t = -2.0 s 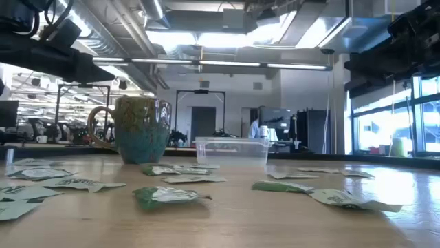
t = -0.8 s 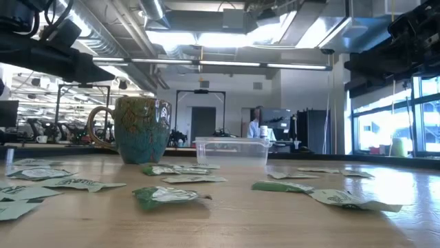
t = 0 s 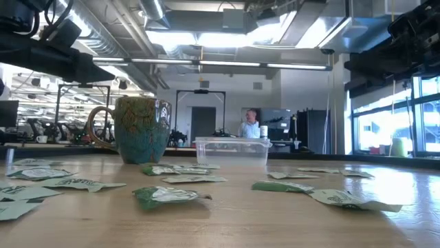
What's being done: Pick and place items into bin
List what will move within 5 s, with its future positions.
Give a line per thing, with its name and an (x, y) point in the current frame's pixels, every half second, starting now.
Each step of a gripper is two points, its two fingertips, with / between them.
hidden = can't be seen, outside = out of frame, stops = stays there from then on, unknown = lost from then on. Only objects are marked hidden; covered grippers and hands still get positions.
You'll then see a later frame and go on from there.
robot's right gripper: (352, 59)/(345, 65) (352, 59)/(345, 65) (352, 58)/(345, 66) (350, 57)/(344, 66) (343, 61)/(340, 69) (343, 61)/(340, 69) (343, 60)/(339, 65) (319, 64)/(316, 67) (300, 117)/(297, 119) (303, 153)/(301, 153) (300, 170)/(299, 169)

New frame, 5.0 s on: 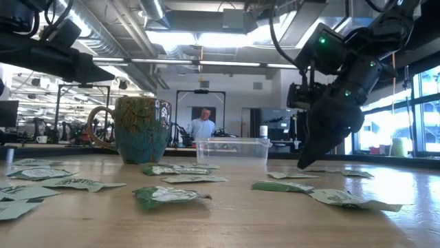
light green sachet: (318, 170) (316, 167) (314, 161) (304, 146) (265, 112) (237, 138) (233, 158) stops
robot's right gripper: (300, 170)/(299, 169) (301, 172)/(301, 172) (303, 168)/(303, 168) (289, 152)/(289, 152) (248, 100)/(248, 100) (233, 137)/(233, 137) (233, 141)/(235, 141) (295, 113)/(293, 117) (350, 147)/(342, 146) (348, 162)/(341, 160) (357, 179)/(351, 177)

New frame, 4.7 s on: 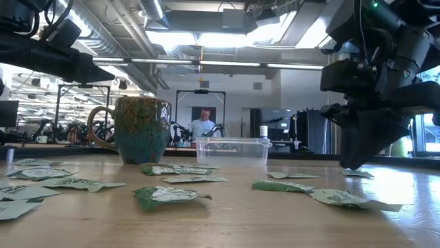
light green sachet: (357, 174) (357, 173) (339, 159) (282, 138) (247, 136) (245, 159) stops
robot's right gripper: (350, 169)/(343, 168) (356, 179)/(354, 179) (316, 143)/(315, 143) (246, 101)/(246, 101) (238, 136)/(238, 136) (238, 134)/(238, 133) (303, 102)/(301, 105) outside outside outside outside

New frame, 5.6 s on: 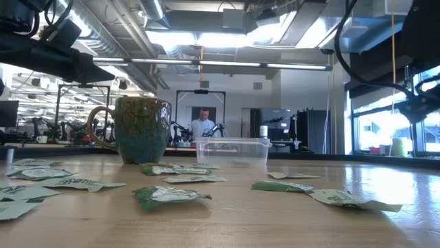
green and white sachet: hidden hidden (374, 155) (255, 94) (249, 133) (242, 157) (241, 161) stops
robot's right gripper: outside outside (383, 143)/(383, 143) (267, 94)/(267, 94) (259, 135)/(259, 135) (258, 136)/(260, 136) (354, 114)/(354, 118) outside outside outside outside

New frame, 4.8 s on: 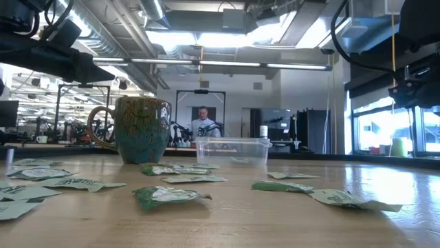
light green sachet: hidden hidden hidden hidden hidden hidden hidden hidden (287, 96) (253, 110) (242, 134)
robot's right gripper: outside outside outside outside outside outside outside outside (306, 102)/(306, 102) (239, 91)/(239, 91) (236, 135)/(237, 135)

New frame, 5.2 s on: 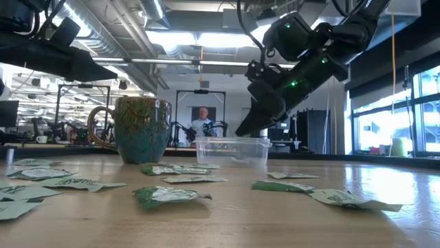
light green sachet: (241, 145) (242, 159) stops
light green sachet: (36, 163) (36, 163) (36, 163) (36, 163) (36, 163) (36, 163) (36, 163) (36, 163) (35, 163) (34, 159) (30, 143)
robot's left gripper: (115, 77)/(116, 77) (115, 77)/(116, 77) (115, 77)/(117, 77) (121, 70)/(121, 69) (124, 41)/(115, 35) (113, 67)/(104, 65) (59, 122)/(51, 122) (47, 147)/(44, 149) (52, 162)/(50, 164) (43, 168)/(42, 169) (52, 134)/(52, 134)
robot's right gripper: (236, 134)/(237, 134) (223, 88)/(222, 91) (224, 95)/(226, 96) (256, 108)/(256, 109) (297, 71)/(295, 75) (301, 78)/(299, 81) (304, 88)/(303, 91) stops

